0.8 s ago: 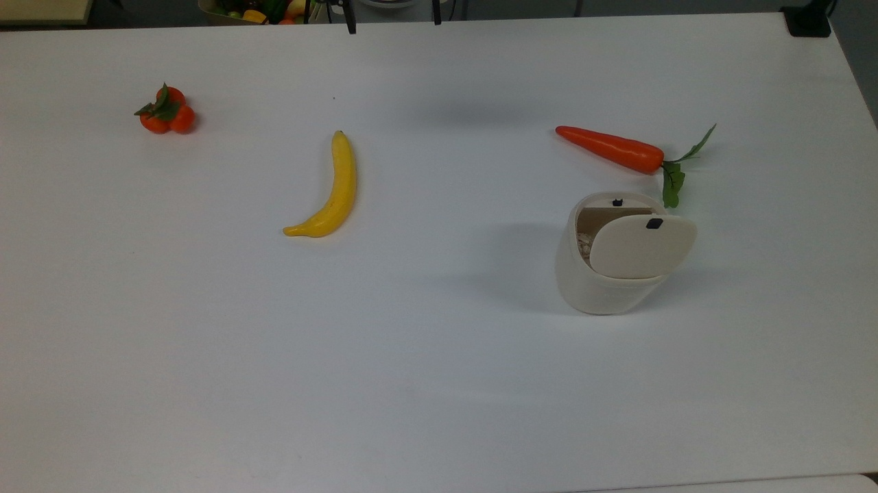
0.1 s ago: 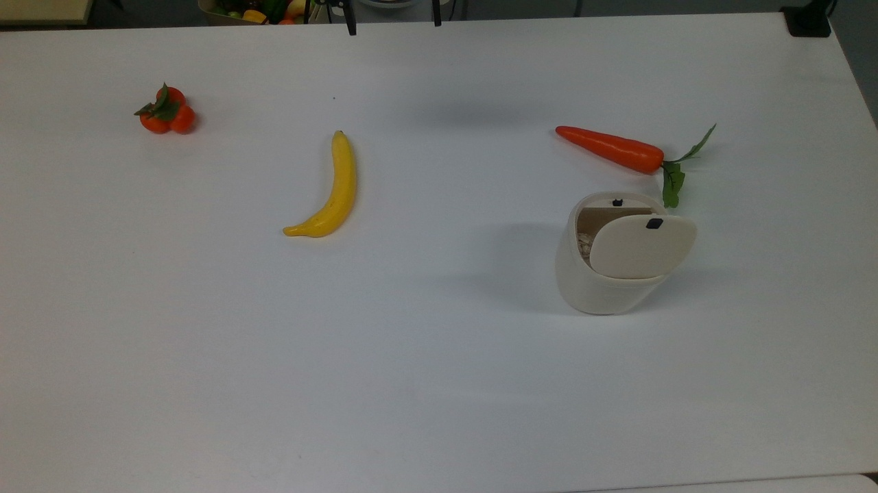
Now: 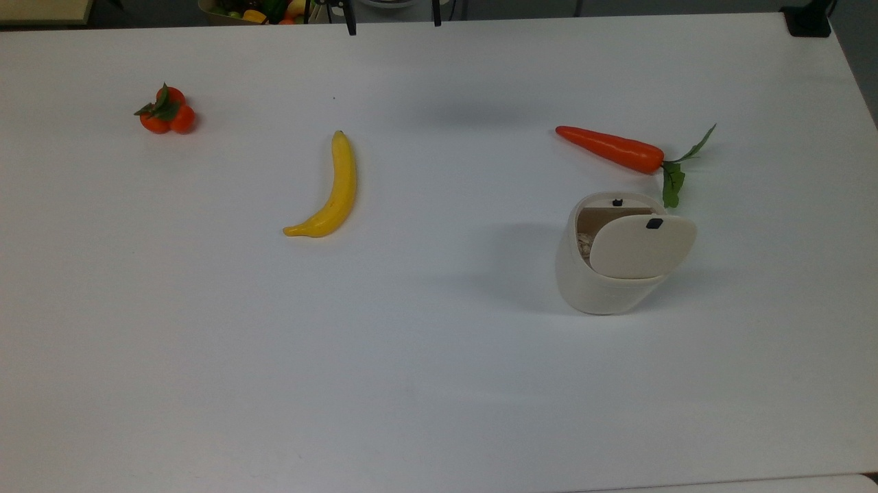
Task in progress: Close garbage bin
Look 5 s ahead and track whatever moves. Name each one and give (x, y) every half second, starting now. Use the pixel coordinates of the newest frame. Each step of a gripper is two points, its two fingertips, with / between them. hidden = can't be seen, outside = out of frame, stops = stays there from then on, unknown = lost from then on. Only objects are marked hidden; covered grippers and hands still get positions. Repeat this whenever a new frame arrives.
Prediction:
gripper: (358, 33)/(435, 25) (358, 42)/(435, 34) (366, 49)/(427, 43) (397, 57)/(398, 57) (411, 75)/(411, 75) (452, 123)/(453, 123) (545, 152)/(546, 152) (610, 208)/(611, 207) (637, 235)/(638, 235) (654, 242)/(654, 241) (664, 232)/(665, 232)

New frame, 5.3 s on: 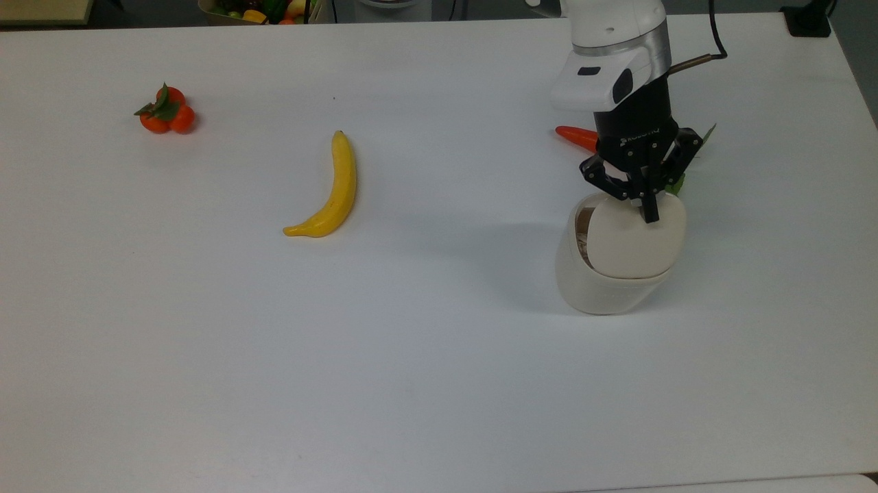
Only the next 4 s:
gripper: (651, 219)/(652, 219) (633, 210)/(634, 210) (626, 210)/(626, 210) (625, 210)/(625, 210) (624, 209)/(625, 208) (563, 162)/(582, 158) (466, 76)/(541, 67) (368, 6)/(444, 8) (340, 16)/(417, 15)

